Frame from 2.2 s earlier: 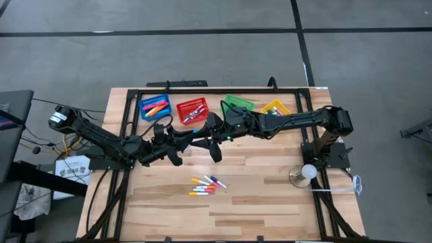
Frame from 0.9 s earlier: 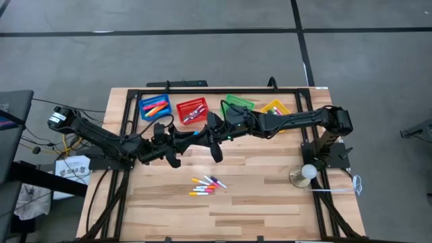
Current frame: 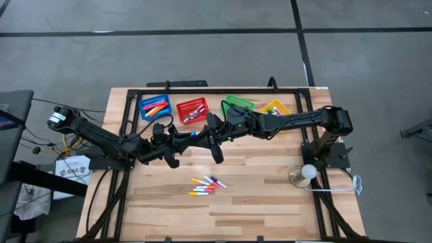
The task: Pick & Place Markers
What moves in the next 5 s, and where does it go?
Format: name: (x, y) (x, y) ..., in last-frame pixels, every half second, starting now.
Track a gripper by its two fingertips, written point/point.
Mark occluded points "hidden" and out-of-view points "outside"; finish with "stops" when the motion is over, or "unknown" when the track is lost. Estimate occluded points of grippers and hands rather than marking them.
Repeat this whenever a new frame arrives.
blue-capped white marker: (190, 140) (191, 141) (192, 140) (192, 141) (193, 143) (194, 142) (215, 124) (233, 108) stops
robot's left gripper: (198, 135)/(198, 137) (198, 136)/(199, 137) (198, 135)/(199, 137) (198, 136)/(198, 138) (198, 137)/(199, 140) (193, 134)/(194, 142) (183, 135)/(185, 141) (195, 147)/(197, 151) (199, 150)/(201, 154) (200, 153)/(202, 157) (201, 160)/(202, 165)
robot's right gripper: (190, 144)/(189, 143) (192, 152)/(191, 146) (185, 157)/(184, 149) (185, 154)/(184, 148) (185, 154)/(185, 152) (186, 154)/(185, 153) (205, 135)/(205, 134) (237, 113)/(238, 111) (241, 115)/(242, 113) (243, 113)/(244, 110) (239, 112)/(240, 109)

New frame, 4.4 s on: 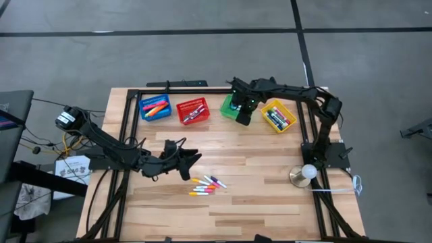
robot's left gripper: (199, 151)/(202, 155) (200, 158)/(202, 162) (199, 169)/(200, 174) (197, 174)/(198, 180) stops
robot's right gripper: (243, 114)/(244, 111) (238, 108)/(240, 105) (234, 155)/(235, 151) (224, 184)/(225, 181) (222, 187)/(223, 182) (221, 188)/(224, 180) (222, 186)/(225, 177) (221, 186)/(224, 178) (221, 187)/(224, 179) (222, 188)/(225, 181) (224, 184)/(225, 183)

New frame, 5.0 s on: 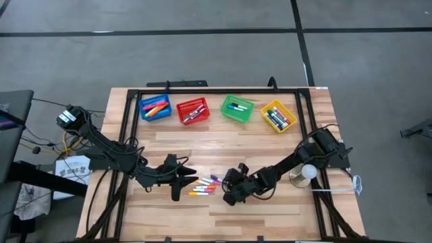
purple-capped white marker: (219, 180) (223, 160) (227, 140) (233, 123) (238, 106) (239, 110) (238, 114) stops
robot's left gripper: (197, 172)/(198, 178) (197, 172)/(198, 178) (197, 176)/(198, 181) (200, 166)/(202, 171) (202, 137)/(205, 142) (202, 126)/(206, 131) (204, 142)/(206, 147) (197, 177)/(197, 183) (186, 188)/(186, 194) stops
robot's right gripper: (224, 184)/(225, 183) (223, 174)/(223, 173) (230, 148)/(230, 148) (238, 120)/(238, 120) (244, 109)/(245, 108) (243, 112)/(245, 109) (229, 118)/(231, 114) (222, 148)/(223, 143) (222, 174)/(223, 169) (211, 190)/(212, 185) (208, 183)/(209, 178)

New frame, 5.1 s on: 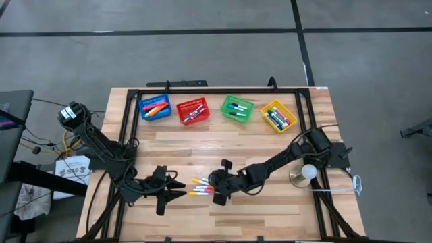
pink-capped white marker: (211, 182) (211, 182) (212, 180) (214, 179) (215, 177) (221, 157) (231, 126) (238, 108) (241, 107) (241, 108) hidden
robot's left gripper: (186, 187)/(186, 193) (186, 187)/(186, 193) (186, 187)/(186, 193) (187, 187)/(186, 193) (187, 187)/(187, 193) (187, 185)/(187, 191) (189, 178)/(190, 184) (192, 168)/(193, 173) (196, 153)/(199, 157) (199, 152)/(202, 156) (196, 165)/(199, 170)
robot's right gripper: (209, 184)/(210, 179) (212, 183)/(213, 179) (213, 185)/(214, 180) (213, 183)/(214, 179) (214, 182)/(214, 180) (215, 166)/(215, 165) (231, 125)/(232, 123) (239, 110)/(240, 108) (242, 111)/(243, 109) (242, 113)/(244, 108) (237, 119)/(240, 114)

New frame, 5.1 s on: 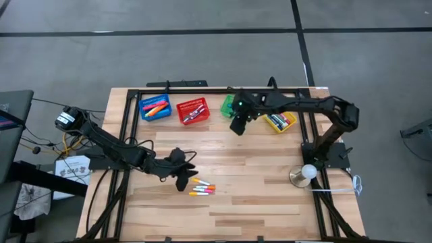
yellow-capped white marker: (200, 182) (200, 182) (200, 182) (201, 182) (201, 182) (202, 176) (202, 156) (198, 150) (201, 147) (209, 144) (216, 143)
robot's left gripper: (196, 168)/(198, 173) (193, 168)/(193, 175) (197, 172)/(196, 178) (197, 180)/(196, 186) (197, 180)/(197, 184) (197, 176)/(197, 178) (202, 157)/(202, 160) (196, 149)/(196, 151) (202, 149)/(201, 151) (213, 146)/(213, 149) (215, 146)/(214, 149)
robot's right gripper: (234, 121)/(237, 116) (227, 141)/(229, 134) (227, 151)/(231, 144) (230, 152)/(233, 145) (229, 151)/(232, 145) (223, 155)/(225, 148) (214, 158)/(215, 152) (210, 153)/(210, 144) (206, 150)/(207, 137) (205, 146)/(207, 133) (206, 141)/(206, 137)

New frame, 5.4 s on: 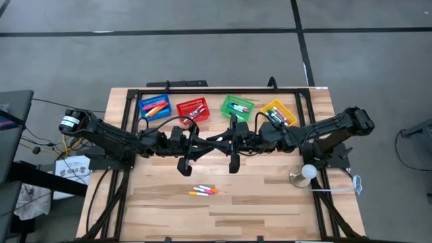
yellow-capped white marker: (216, 142) (216, 142) (222, 132) (229, 121) (236, 109) (234, 112) (234, 113) (234, 113) hidden (234, 113) (234, 113)
robot's left gripper: (214, 145)/(213, 149) (213, 141)/(212, 150) (199, 138)/(199, 147) (194, 149)/(194, 156) (191, 151)/(191, 157) (189, 148)/(190, 155) (188, 148)/(189, 154) (184, 158)/(183, 163) (183, 161)/(182, 167) (196, 177)/(196, 184) (193, 188)/(194, 195)
robot's right gripper: (206, 141)/(206, 140) (206, 140)/(206, 139) (215, 126)/(215, 125) (224, 110)/(224, 109) (234, 108)/(235, 106) (231, 112)/(234, 106) (228, 110)/(231, 103) (217, 116)/(221, 111) (221, 138)/(226, 131) (246, 136)/(251, 129) (256, 146)/(260, 138)

